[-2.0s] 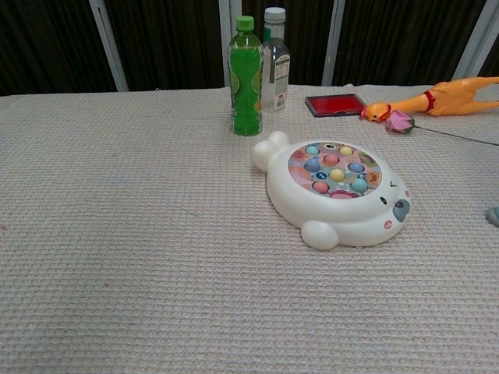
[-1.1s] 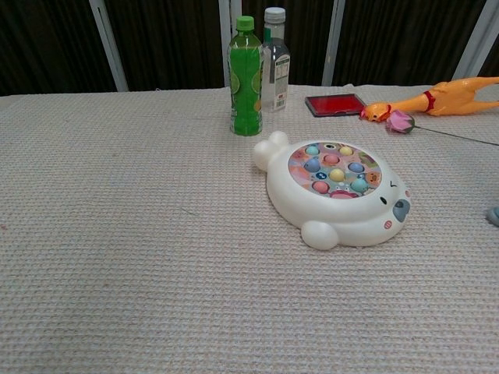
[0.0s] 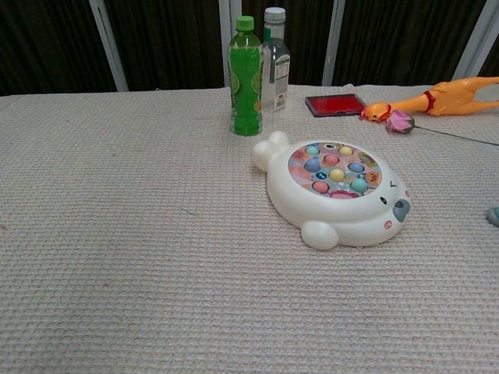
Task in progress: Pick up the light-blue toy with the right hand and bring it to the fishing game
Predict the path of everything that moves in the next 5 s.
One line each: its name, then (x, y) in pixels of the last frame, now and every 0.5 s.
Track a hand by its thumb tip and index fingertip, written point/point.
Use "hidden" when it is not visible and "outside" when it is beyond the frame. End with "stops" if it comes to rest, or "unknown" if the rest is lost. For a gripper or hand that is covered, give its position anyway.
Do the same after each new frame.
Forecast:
light-blue toy hammer: (494, 216) (494, 216) (494, 216) (494, 216) (494, 216) (495, 215) (495, 215) (495, 213) (494, 208) (486, 191) (467, 162)

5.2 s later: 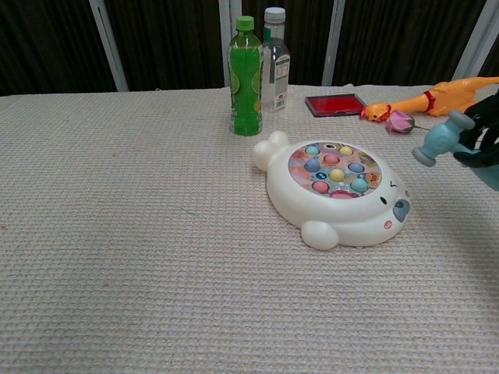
light-blue toy hammer: (460, 150) (407, 153) (387, 158) (397, 166) (400, 179) (400, 177) (401, 172) (408, 182) (435, 171) (468, 160) (492, 172)
right robot hand: (455, 156)/(465, 143) (398, 158)/(404, 146) (377, 164)/(381, 151) (387, 172)/(394, 159) (392, 185)/(404, 173) (392, 183)/(404, 171) (392, 180)/(403, 168) (400, 191)/(402, 168) (428, 180)/(429, 157) (455, 167)/(456, 146) outside

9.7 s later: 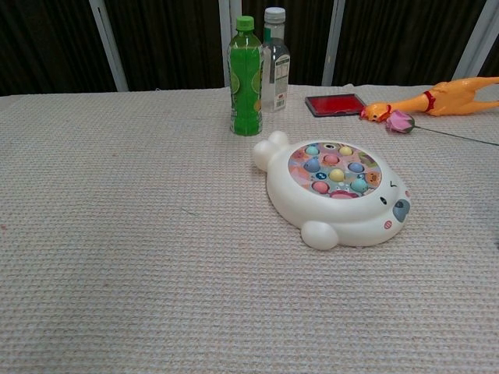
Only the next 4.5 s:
light-blue toy hammer: hidden hidden hidden hidden (497, 246) (492, 222) (488, 206) stops

